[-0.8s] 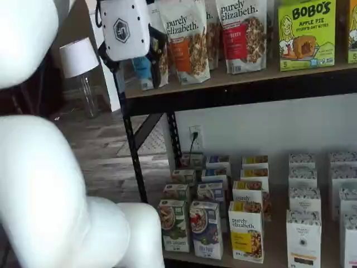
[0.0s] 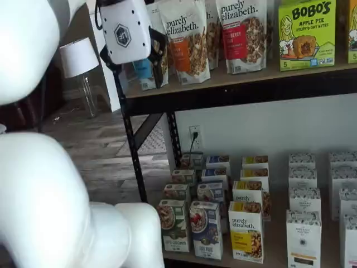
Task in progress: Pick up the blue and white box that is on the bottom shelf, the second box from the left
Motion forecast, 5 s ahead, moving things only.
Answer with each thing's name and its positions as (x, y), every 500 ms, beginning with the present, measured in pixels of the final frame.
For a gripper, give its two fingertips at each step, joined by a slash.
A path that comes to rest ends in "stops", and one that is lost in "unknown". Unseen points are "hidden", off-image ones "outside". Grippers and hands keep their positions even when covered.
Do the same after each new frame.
gripper: (126, 88)/(157, 82) (130, 100)/(160, 97) (136, 116)/(165, 114) (143, 133)/(171, 131) (148, 150)/(174, 148) (150, 160)/(176, 158) (153, 169)/(178, 169) (156, 180)/(180, 180) (156, 186)/(180, 187) (158, 188)/(181, 189) (159, 191)/(182, 192)

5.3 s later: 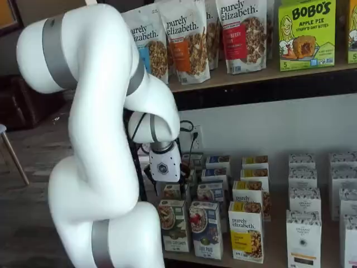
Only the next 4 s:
gripper: (161, 191)/(183, 192) (165, 195)/(187, 196) (169, 198)/(191, 199) (172, 201)/(193, 202) (172, 205)/(193, 205) (174, 207)/(195, 208) (176, 208)/(197, 209) (179, 209)/(199, 210) (180, 209)/(200, 210)

